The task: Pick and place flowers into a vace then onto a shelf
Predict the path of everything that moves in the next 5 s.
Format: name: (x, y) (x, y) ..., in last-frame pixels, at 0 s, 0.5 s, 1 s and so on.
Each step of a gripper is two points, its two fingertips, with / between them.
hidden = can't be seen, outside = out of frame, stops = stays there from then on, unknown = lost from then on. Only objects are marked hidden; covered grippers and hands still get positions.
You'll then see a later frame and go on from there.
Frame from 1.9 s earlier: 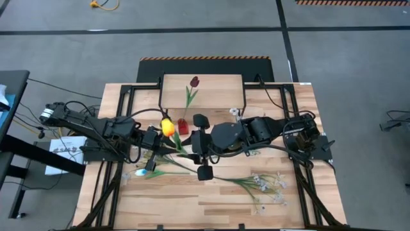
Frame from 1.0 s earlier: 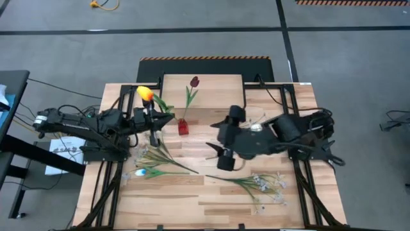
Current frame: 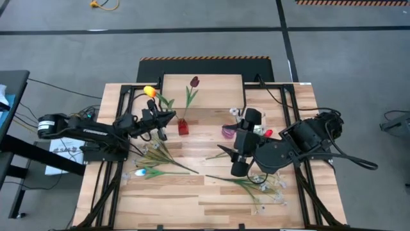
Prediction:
yellow tulip: (161, 102) (166, 101) (171, 101) (177, 103) (190, 101) stops
robot's left gripper: (176, 112)/(176, 112) (180, 111)/(180, 111) (181, 114)/(181, 114) (181, 114)/(182, 116) (180, 111)/(183, 117) (176, 123)/(177, 132) (190, 146)/(189, 156) (201, 152)/(201, 160) (209, 154)/(209, 162) (207, 154)/(208, 161) (206, 160)/(206, 160)
robot's right gripper: (218, 144)/(223, 128) (218, 145)/(223, 128) (219, 145)/(223, 128) (219, 145)/(223, 128) (220, 145)/(225, 128) (222, 144)/(227, 128) (227, 143)/(232, 127) (231, 148)/(235, 132) (232, 150)/(235, 135) stops

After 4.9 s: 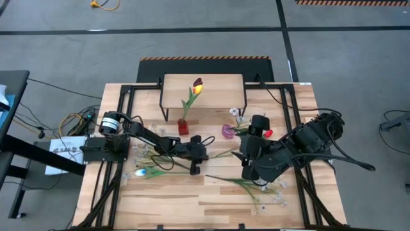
pink tulip: (238, 153) (237, 157) (231, 159) (217, 158) (212, 157) (216, 159) (220, 164) (216, 151) (205, 125) (201, 127) (199, 128)
robot's left gripper: (207, 159)/(207, 160) (202, 163)/(202, 164) (192, 166)/(192, 166) (170, 166)/(170, 166) (170, 162)/(170, 162) (174, 166)/(174, 166) (172, 174)/(172, 174) (161, 161)/(161, 161) (150, 147)/(150, 147) (147, 144)/(147, 144) (147, 145)/(147, 145)
robot's right gripper: (232, 151)/(236, 135) (232, 151)/(236, 135) (232, 151)/(236, 135) (232, 151)/(236, 136) (232, 151)/(235, 136) (226, 154)/(230, 138) (226, 137)/(233, 121) (246, 101)/(255, 86) (243, 103)/(249, 83) (231, 123)/(236, 102) (189, 154)/(192, 133)

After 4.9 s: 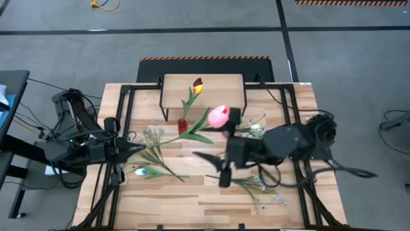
pink tulip: (198, 128) (205, 127) (210, 135) (211, 144) (211, 140) (228, 107) (242, 74) (244, 56) (232, 78) (224, 94) (223, 96)
robot's left gripper: (146, 147)/(146, 147) (152, 144)/(152, 144) (155, 143)/(155, 143) (155, 149)/(155, 150) (156, 138)/(157, 150) (154, 130)/(158, 144) (156, 134)/(159, 148) (163, 142)/(166, 156) (161, 133)/(164, 146) (151, 112)/(154, 125) (150, 112)/(153, 124)
robot's right gripper: (194, 151)/(197, 130) (181, 154)/(183, 131) (181, 145)/(182, 133) (183, 136)/(183, 136) (184, 129)/(184, 129) (210, 99)/(210, 98) (230, 88)/(230, 88) (234, 72)/(234, 72) (226, 97)/(226, 97) (222, 108)/(222, 108) (219, 111)/(219, 111)

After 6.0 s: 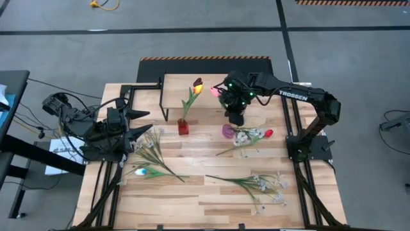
robot's right gripper: (225, 116)/(225, 116) (227, 118)/(227, 116) (227, 118)/(227, 115) (228, 115)/(228, 112) (222, 96)/(223, 93) (219, 91)/(222, 85) (213, 95)/(215, 86) (213, 96)/(215, 87) (209, 104)/(211, 96) (213, 99)/(213, 96) (218, 104)/(218, 104)

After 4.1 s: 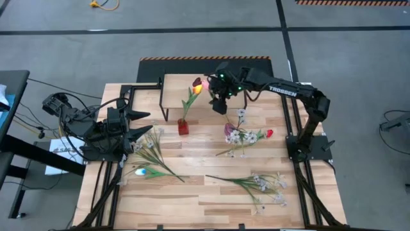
pink tulip: (215, 99) (217, 100) (219, 105) (221, 107) (222, 106) (224, 105) stops
bunch of white blossoms: (240, 135) (240, 135) (247, 134) (253, 132) stops
robot's left gripper: (151, 114)/(153, 125) (151, 114)/(153, 125) (151, 114)/(153, 125) (151, 114)/(153, 125) (151, 114)/(153, 125) (151, 114)/(153, 125) (148, 110)/(150, 122) (144, 118)/(143, 130) (152, 140)/(149, 152) (154, 147)/(149, 158) (154, 147)/(149, 159)
robot's right gripper: (210, 103)/(211, 95) (214, 98)/(214, 97) (218, 106)/(218, 105) (220, 105)/(221, 105) (221, 108)/(221, 105) (220, 107)/(221, 99) (229, 99)/(231, 91) (256, 105)/(255, 96) (266, 129)/(264, 121) (279, 151)/(273, 142) (297, 191)/(289, 184)

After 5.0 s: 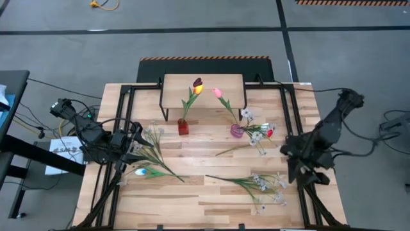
robot's left gripper: (154, 147)/(149, 159) (154, 147)/(149, 159) (154, 148)/(150, 159) (154, 148)/(150, 159) (154, 148)/(150, 159) (159, 151)/(155, 162) (177, 158)/(175, 169) (168, 164)/(166, 174) (163, 160)/(162, 166) (162, 161)/(161, 168) (159, 158)/(158, 165)
robot's right gripper: (297, 191)/(289, 184) (279, 209)/(272, 204) (263, 212)/(258, 204) (260, 210)/(255, 202) (256, 207)/(252, 200) (259, 207)/(256, 200) (266, 202)/(264, 195) (264, 201)/(262, 194) (262, 198)/(260, 191) (259, 198)/(257, 189) (259, 198)/(257, 189)

